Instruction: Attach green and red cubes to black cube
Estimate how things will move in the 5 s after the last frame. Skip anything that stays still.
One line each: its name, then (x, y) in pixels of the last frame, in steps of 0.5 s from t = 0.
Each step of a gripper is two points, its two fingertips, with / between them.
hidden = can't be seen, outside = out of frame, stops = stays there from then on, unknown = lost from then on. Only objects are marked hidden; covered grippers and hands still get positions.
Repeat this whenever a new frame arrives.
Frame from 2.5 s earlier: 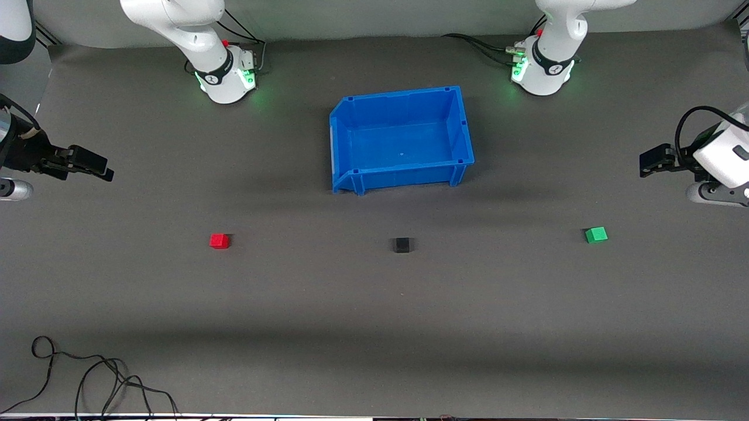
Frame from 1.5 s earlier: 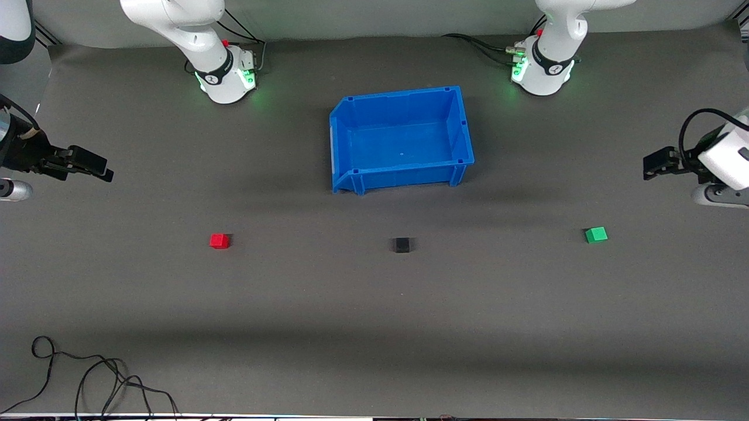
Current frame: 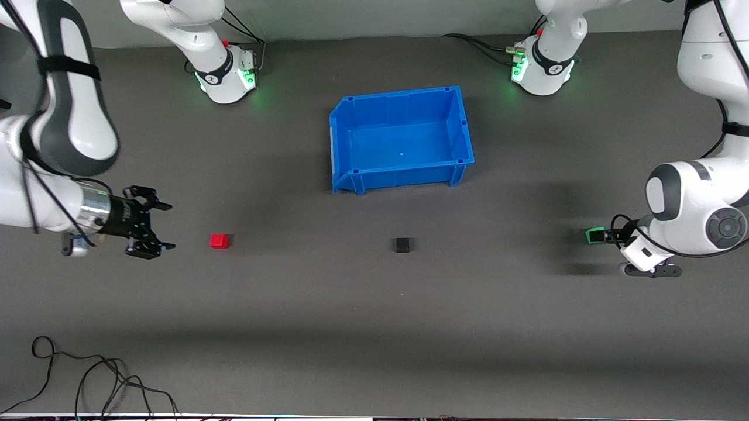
red cube: (219, 241) (219, 241) (219, 241) (219, 241) (219, 245) (238, 254) (285, 252) (333, 251) (360, 249) (375, 247) (389, 246)
green cube: (596, 235) (596, 235) (596, 235) (587, 236) (535, 236) (487, 246) (467, 249) (447, 251) (435, 252) (428, 250) (421, 249)
robot's left gripper: (593, 238)/(626, 238) (580, 237)/(611, 237) (583, 238)/(602, 238) (580, 242)/(592, 238) (531, 244)/(540, 236) (485, 255)/(489, 243) (465, 260)/(468, 247) (441, 263)/(442, 250) (431, 258)/(431, 245) (422, 257)/(422, 244) (421, 258)/(421, 245)
robot's right gripper: (168, 209)/(171, 245) (199, 221)/(198, 253) (212, 229)/(212, 259) (217, 231)/(216, 259) (219, 240)/(219, 252) (238, 249)/(238, 262) (296, 247)/(295, 260) (339, 248)/(338, 262) (373, 239)/(372, 252) (386, 239)/(385, 252) (390, 241)/(389, 254)

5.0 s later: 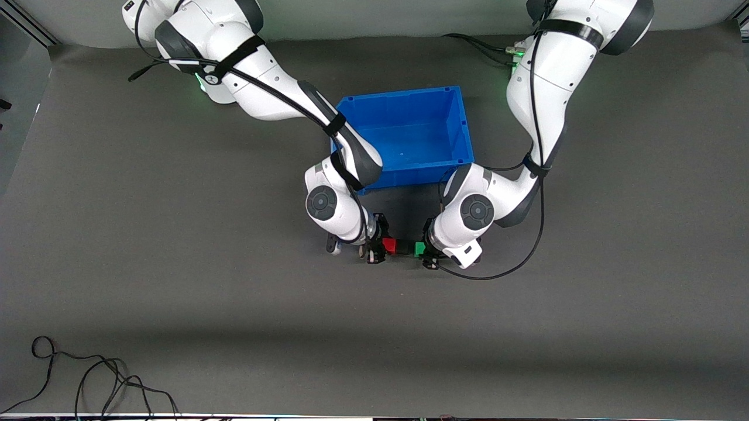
robot's left gripper: (421, 258)/(421, 245) (421, 259)/(421, 246) (417, 257)/(418, 245) (416, 256)/(416, 244) (423, 263)/(425, 235) (474, 253)/(486, 220) (554, 217)/(582, 189) (616, 183)/(655, 171) (631, 183)/(679, 182) (617, 178)/(667, 180) (605, 173)/(652, 175)
robot's right gripper: (390, 241)/(388, 254) (393, 242)/(392, 254) (395, 240)/(393, 257) (394, 240)/(390, 270) (370, 239)/(369, 272) (324, 220)/(330, 257) (246, 191)/(263, 227) (144, 175)/(173, 203) (68, 173)/(108, 181) (45, 183)/(91, 179) (47, 183)/(93, 179)

